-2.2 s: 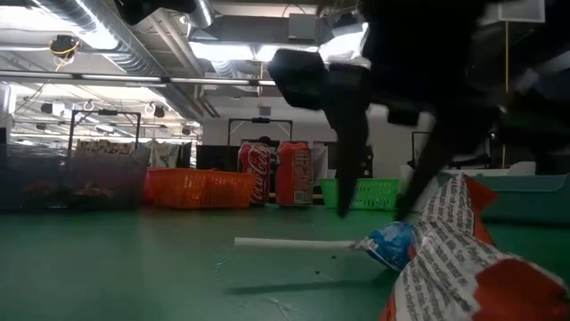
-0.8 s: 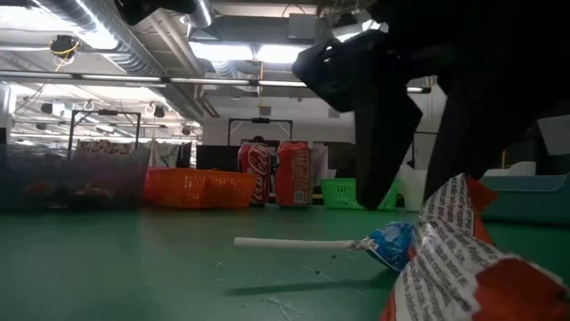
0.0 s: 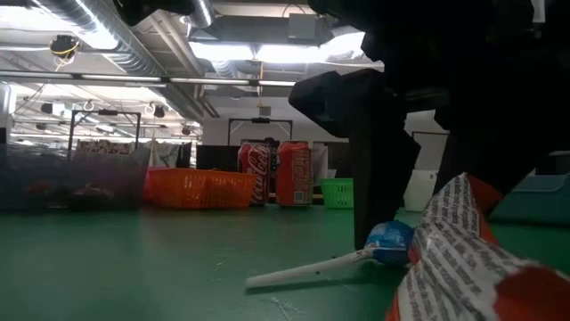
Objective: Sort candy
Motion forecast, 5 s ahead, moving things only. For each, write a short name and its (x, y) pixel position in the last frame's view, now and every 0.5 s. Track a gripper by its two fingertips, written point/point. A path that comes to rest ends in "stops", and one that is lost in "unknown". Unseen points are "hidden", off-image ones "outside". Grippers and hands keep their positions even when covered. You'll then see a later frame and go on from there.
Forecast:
blue lollipop with white stick: (354, 255) (358, 256) (378, 168) (363, 75) (357, 108) (360, 120) hidden hidden hidden hidden hidden
robot's left gripper: (192, 10)/outside (192, 9)/outside (198, 4)/outside outside outside outside outside (132, 18)/(124, 8) (131, 34)/(125, 26) (134, 37)/(129, 31) (141, 67)/(134, 61)
robot's right gripper: (411, 255)/(359, 239) (398, 252)/(374, 244) (413, 168)/(389, 166) (363, 71)/(356, 71) (357, 111)/(356, 110) (362, 123)/(363, 123) (361, 123)/(362, 123) (355, 120)/(358, 122) (308, 72)/(308, 83) outside/(283, 12) outside

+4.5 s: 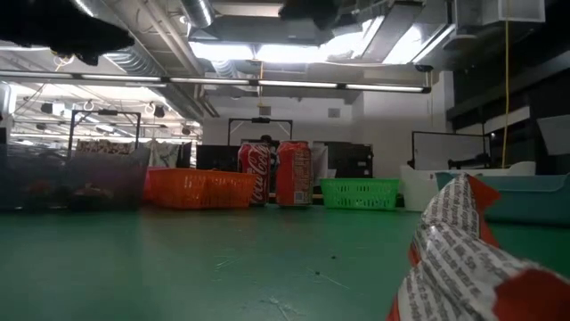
orange and white candy packet: (468, 267) (468, 267) (468, 267) (467, 268) (464, 269) (402, 228) (250, 118) (195, 95) (204, 130) (213, 166) (216, 180)
robot's left gripper: (134, 37)/(129, 31) (141, 67)/(134, 61) (146, 67)/(138, 62) (149, 78)/(142, 73) stops
robot's right gripper: outside/(283, 12) outside outside/(324, 31) outside/(407, 129) (487, 196)/(385, 198) (445, 212)/(433, 212) (226, 49)/(226, 50) (211, 95)/(212, 95) (219, 134)/(220, 133) (217, 134)/(220, 134) (240, 103)/(242, 104)

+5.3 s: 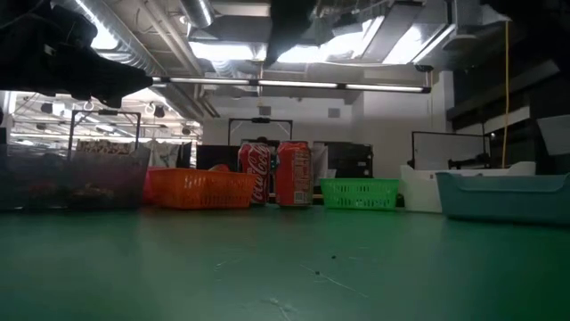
robot's right gripper: (263, 62)/(263, 62) (339, 14)/(339, 14) (427, 23)/(427, 23) (466, 53)/(466, 53) (469, 62)/(469, 62) (458, 72)/(458, 72) (447, 88)/(447, 88) (442, 106)/(441, 106) (440, 117)/(440, 117) (438, 119)/(438, 119) (441, 99)/(441, 99)

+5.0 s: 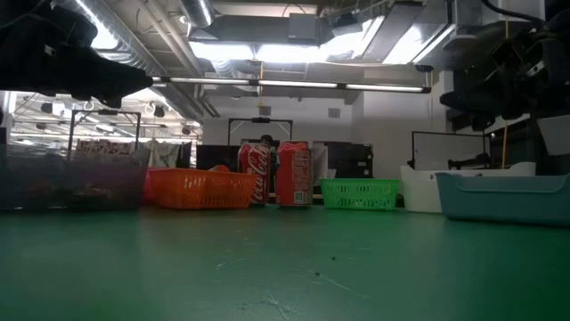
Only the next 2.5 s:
robot's right gripper: (441, 99)/(441, 99) (444, 86)/(444, 86) stops

